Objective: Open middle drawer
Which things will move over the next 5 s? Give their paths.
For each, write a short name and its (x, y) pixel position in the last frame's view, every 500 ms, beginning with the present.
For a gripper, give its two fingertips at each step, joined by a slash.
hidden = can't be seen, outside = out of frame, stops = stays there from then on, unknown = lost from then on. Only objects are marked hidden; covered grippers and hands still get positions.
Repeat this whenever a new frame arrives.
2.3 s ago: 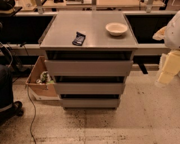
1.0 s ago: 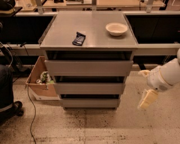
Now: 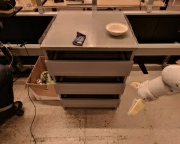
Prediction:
robot gripper: (131, 84)/(129, 114) (129, 91)/(126, 117) (124, 91)/(120, 115) (119, 88)/(113, 110) (114, 84)/(108, 104) (111, 81)/(103, 100) (111, 80)/(102, 100) (110, 79)/(100, 98) (108, 80)/(99, 97) (105, 83)/(100, 95) (103, 87)/(99, 101)

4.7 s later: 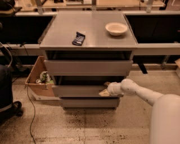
grey drawer: (89, 88) (89, 89) (89, 90) (89, 90) (89, 90) (89, 90) (89, 90) (89, 91) (89, 92) (89, 94) (89, 96)
robot gripper: (104, 84)/(100, 94) (103, 89)/(99, 104) (102, 93)/(99, 114) (101, 95)/(99, 120) (103, 92)/(101, 117) (104, 89)/(100, 112) (104, 85)/(100, 107) (103, 88)/(99, 104) (102, 93)/(100, 98) (102, 96)/(101, 101) (103, 100)/(102, 104)

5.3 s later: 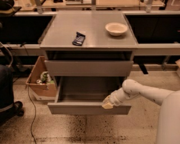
grey drawer: (89, 97) (89, 98) (89, 99) (89, 99) (89, 99) (89, 99) (89, 99) (89, 100) (89, 101) (89, 104) (89, 108)
robot gripper: (103, 102)/(102, 106) (104, 104)/(103, 110) (105, 106)/(104, 114) (106, 106)/(105, 114) (105, 102)/(105, 106) (104, 100)/(105, 101) (103, 103)/(103, 105) (102, 105)/(103, 106) (101, 106)/(102, 108) (99, 113)/(100, 115) (97, 119)/(98, 121)

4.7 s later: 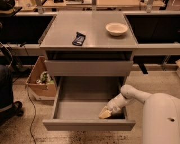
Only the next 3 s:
grey drawer: (89, 106) (89, 108) (89, 110) (89, 111) (89, 111) stops
robot gripper: (99, 116)/(100, 118) (95, 120)/(96, 122) (92, 123)/(94, 125) (90, 125)/(92, 127) (90, 127)/(91, 129) (92, 124)/(94, 127) (94, 122)/(96, 124)

